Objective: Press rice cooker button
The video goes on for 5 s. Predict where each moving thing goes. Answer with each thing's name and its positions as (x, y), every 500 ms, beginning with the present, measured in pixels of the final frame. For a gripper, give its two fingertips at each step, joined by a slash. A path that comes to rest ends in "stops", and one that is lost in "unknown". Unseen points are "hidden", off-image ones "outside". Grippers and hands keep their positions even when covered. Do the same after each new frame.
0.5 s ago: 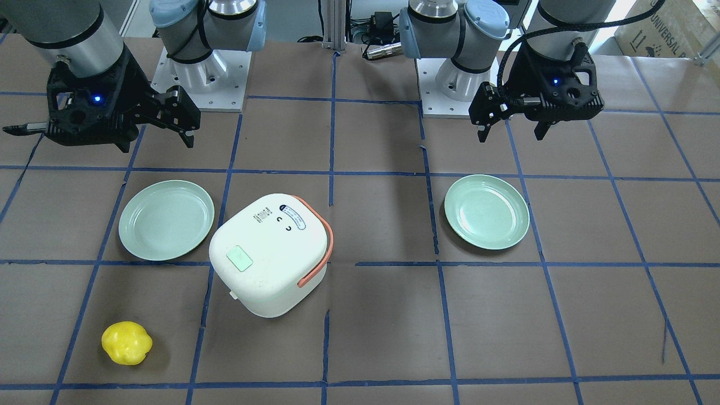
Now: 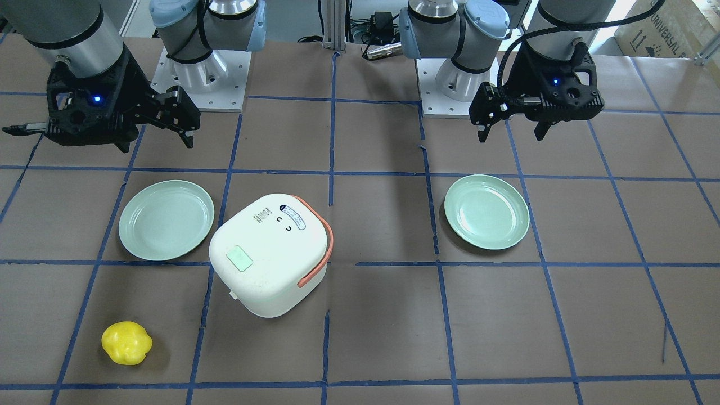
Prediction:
robot's right gripper: (188, 144)/(129, 149) (186, 149)/(131, 154) (166, 169)/(161, 170) (191, 203)/(191, 203) (218, 229)/(218, 229) (232, 241)/(231, 241) (237, 249)/(237, 249) (244, 253)/(243, 253) (240, 254)/(240, 254) (239, 259)/(239, 259) (240, 268)/(240, 268)

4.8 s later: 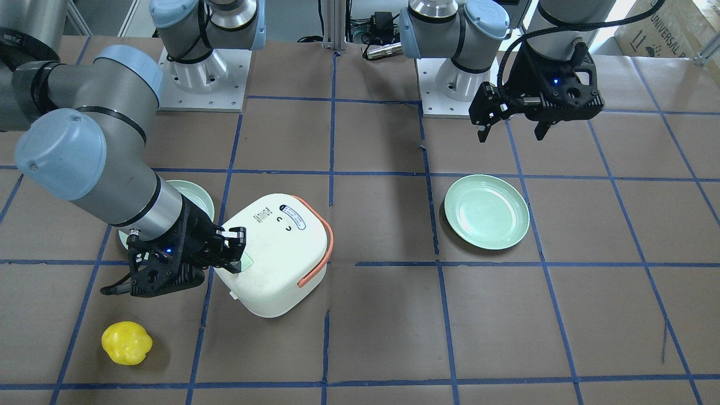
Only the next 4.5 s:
white rice cooker lid: (269, 245) (269, 244) (269, 243) (269, 239) (274, 225) (289, 192) (295, 187) stops
robot's right gripper: (240, 266)/(240, 266) (241, 268)/(241, 268) (240, 270)/(240, 270) (238, 256)/(231, 258) (233, 236)/(187, 247) (203, 194)/(141, 203) (179, 153)/(114, 159) (179, 131)/(115, 136) (186, 139)/(124, 143) (188, 141)/(127, 146)

